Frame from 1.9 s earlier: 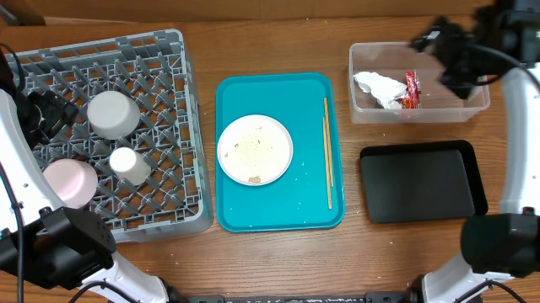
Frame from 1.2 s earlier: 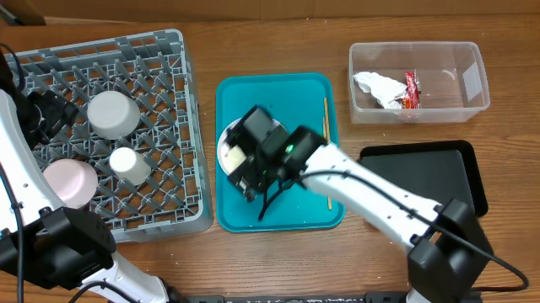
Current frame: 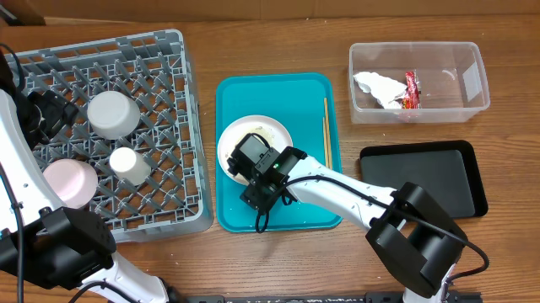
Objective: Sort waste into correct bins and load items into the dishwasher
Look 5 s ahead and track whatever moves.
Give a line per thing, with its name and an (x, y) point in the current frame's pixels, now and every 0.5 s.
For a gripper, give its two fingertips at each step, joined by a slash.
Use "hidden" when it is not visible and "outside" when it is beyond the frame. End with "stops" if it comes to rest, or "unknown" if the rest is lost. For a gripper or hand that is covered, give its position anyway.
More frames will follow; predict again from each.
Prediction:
pale pink plate: (255, 150) (259, 156) (271, 159) (295, 149) (294, 150) (294, 150) (296, 149) (297, 149) (296, 150) stops
rice and food scraps: (255, 153) (259, 159) (271, 162) (295, 153) (294, 153) (294, 153) (296, 153) (297, 152) (296, 153) stops
robot's right gripper: (254, 204)/(271, 181) (260, 205)/(274, 182) (280, 206)/(296, 185) (291, 187)/(317, 170) (248, 132)/(268, 128) (249, 149)/(265, 149) (251, 152)/(267, 151) (252, 154)/(266, 153) (254, 157)/(264, 156) (259, 159)/(263, 159) (262, 159)/(262, 159)

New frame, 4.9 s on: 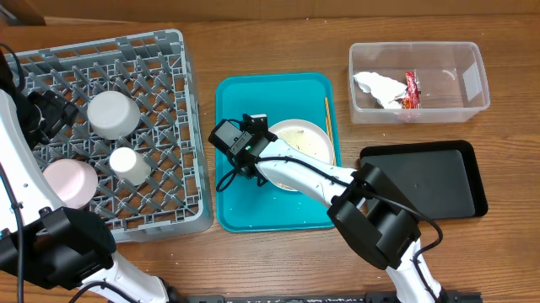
pale pink plate: (296, 155) (289, 148) (293, 144) (312, 139) (332, 138) (370, 141) (408, 141) (426, 137) stops
rice and food scraps: (296, 157) (289, 151) (294, 147) (313, 143) (332, 144) (367, 150) (404, 155) (425, 153) (423, 156) (421, 158) (425, 163)
robot's right gripper: (262, 159)/(262, 159) (255, 148)/(255, 148) (260, 143)/(260, 143) (276, 141)/(276, 141) (294, 135)/(294, 135) (343, 121)/(343, 121) (388, 107)/(388, 107) (412, 98)/(412, 98) (417, 98)/(417, 98) stops

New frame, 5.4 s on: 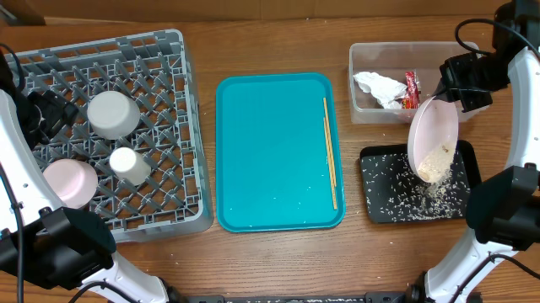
pale pink plate: (433, 139) (424, 141) (419, 141) (414, 144) (415, 148) (417, 151) (415, 149) (413, 145) (411, 140) (409, 135) (410, 152)
rice and food scraps: (434, 168) (427, 172) (425, 176) (425, 182) stops
robot's right gripper: (433, 98)/(433, 98) (424, 100)/(424, 100) (419, 100)/(419, 100) (414, 103)/(414, 103) (415, 101)/(415, 101) (429, 108)/(429, 108) (418, 111)/(418, 111) (424, 105)/(424, 105) (425, 99)/(425, 99) (426, 96)/(426, 96) (414, 112)/(414, 112)

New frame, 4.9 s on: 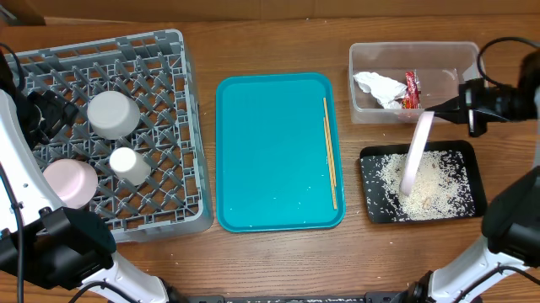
pale pink plate: (417, 152) (381, 150) (288, 136) (229, 105) (189, 82) (175, 72) (187, 76) (181, 88) (169, 97) (171, 93) (179, 88)
robot's right gripper: (422, 113)/(422, 113) (374, 109)/(374, 109) (266, 118)/(266, 118) (203, 106)/(203, 106) (179, 71)/(179, 71) (176, 60)/(176, 60) (182, 61)/(182, 61) (168, 68)/(168, 68) (167, 86)/(167, 86) (175, 58)/(175, 58) (181, 65)/(183, 68)

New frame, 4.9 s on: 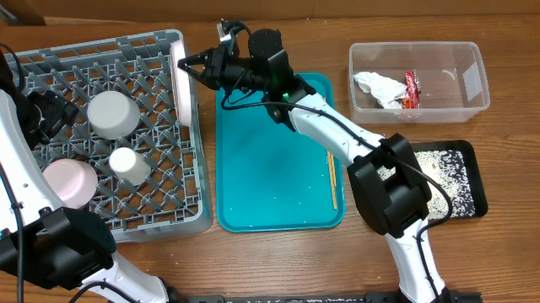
pale pink plate: (181, 83) (174, 105) (168, 114) stops
robot's right gripper: (181, 65)/(181, 65) (171, 57)/(188, 71) (226, 21)/(262, 40) (309, 73)/(346, 85) (311, 129)/(341, 130) (312, 147)/(327, 148) (320, 150)/(334, 150) (317, 149)/(331, 150) (319, 148)/(331, 149) (321, 155)/(333, 155) (327, 156)/(333, 156)

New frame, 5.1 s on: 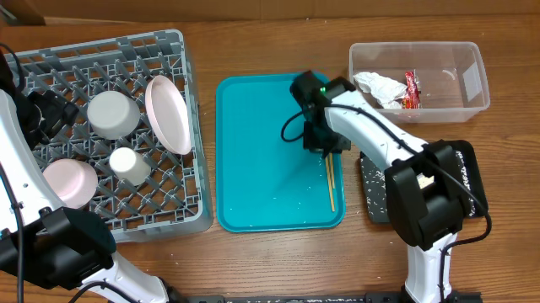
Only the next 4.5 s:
robot's right gripper: (325, 150)/(332, 150) (313, 153)/(324, 153) (315, 152)/(327, 152) (318, 158)/(329, 158) (312, 150)/(323, 149) (310, 147)/(326, 147) (312, 150)/(328, 149) (310, 148)/(325, 147) (313, 145)/(328, 144) (311, 142)/(327, 141)

